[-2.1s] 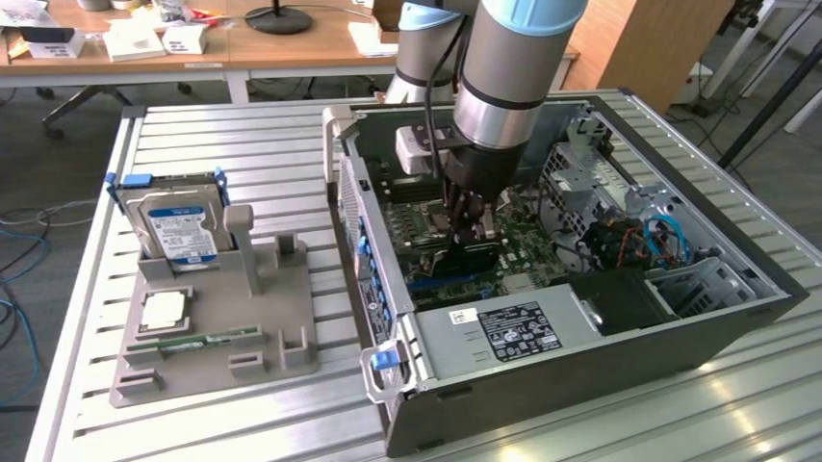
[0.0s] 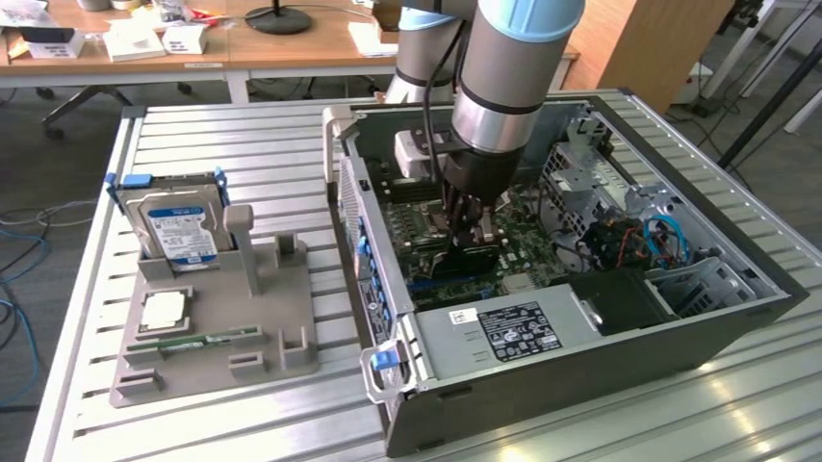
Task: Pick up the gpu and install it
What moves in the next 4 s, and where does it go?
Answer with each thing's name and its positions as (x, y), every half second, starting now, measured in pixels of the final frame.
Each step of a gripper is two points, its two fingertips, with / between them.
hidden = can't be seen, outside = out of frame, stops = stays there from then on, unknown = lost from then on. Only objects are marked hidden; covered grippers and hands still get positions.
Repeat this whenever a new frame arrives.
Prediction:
gripper: (455, 250)/(455, 251) (454, 251)/(454, 252) (454, 252)/(454, 252) (454, 251)/(454, 251) (456, 244)/(456, 244) (459, 234)/(459, 235) (461, 224)/(461, 224) (464, 213)/(464, 213) (467, 203)/(467, 203)

